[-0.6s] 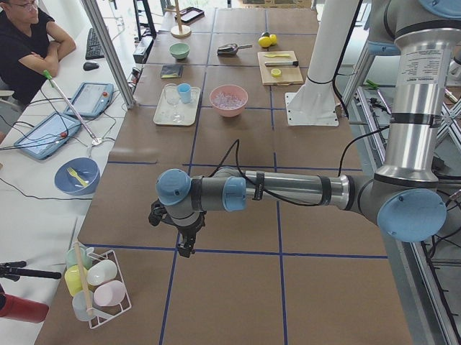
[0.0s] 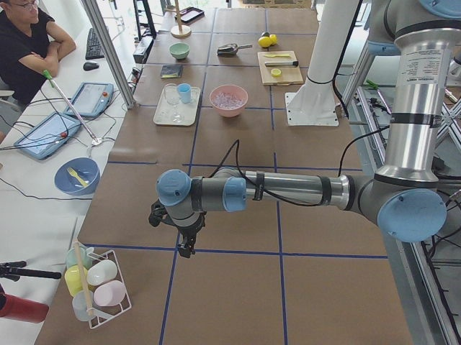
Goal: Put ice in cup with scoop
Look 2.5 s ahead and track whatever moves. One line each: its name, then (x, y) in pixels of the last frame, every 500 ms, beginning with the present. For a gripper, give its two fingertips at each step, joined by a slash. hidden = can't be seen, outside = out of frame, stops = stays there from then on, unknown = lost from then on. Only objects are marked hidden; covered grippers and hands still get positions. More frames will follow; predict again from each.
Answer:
robot's left gripper: (192, 252)/(202, 227) (190, 250)/(198, 225) (184, 248)/(194, 224) stops

